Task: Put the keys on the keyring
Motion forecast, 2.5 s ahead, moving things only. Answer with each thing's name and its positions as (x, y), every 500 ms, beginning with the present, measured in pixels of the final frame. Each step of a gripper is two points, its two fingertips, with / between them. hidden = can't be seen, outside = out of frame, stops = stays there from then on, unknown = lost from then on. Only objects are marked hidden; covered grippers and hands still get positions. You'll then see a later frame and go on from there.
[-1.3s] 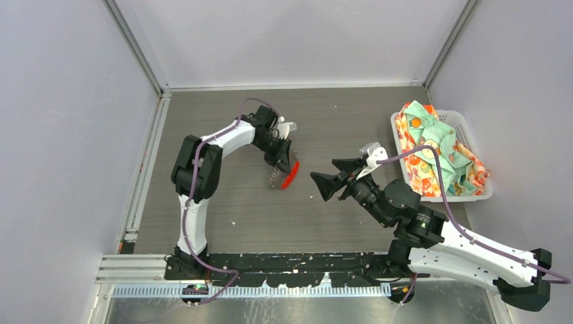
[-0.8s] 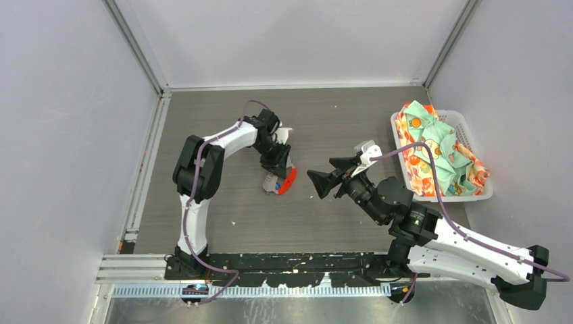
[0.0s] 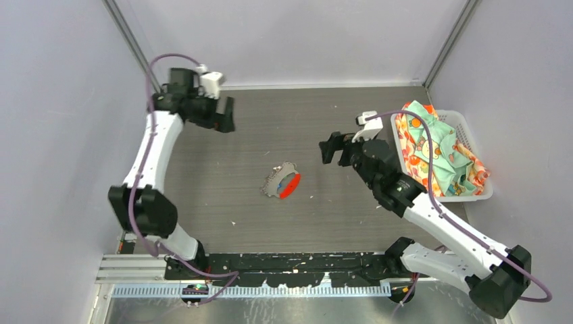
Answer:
robot's left gripper: (213, 123)/(236, 130) (197, 166)/(219, 167) (201, 156)/(222, 158) (203, 159)/(225, 161) (206, 153)/(228, 156) (205, 154)/(228, 157)
robot's right gripper: (322, 144)/(348, 141) (362, 157)/(389, 160) (380, 147)/(405, 153) (382, 137)/(407, 144) stops

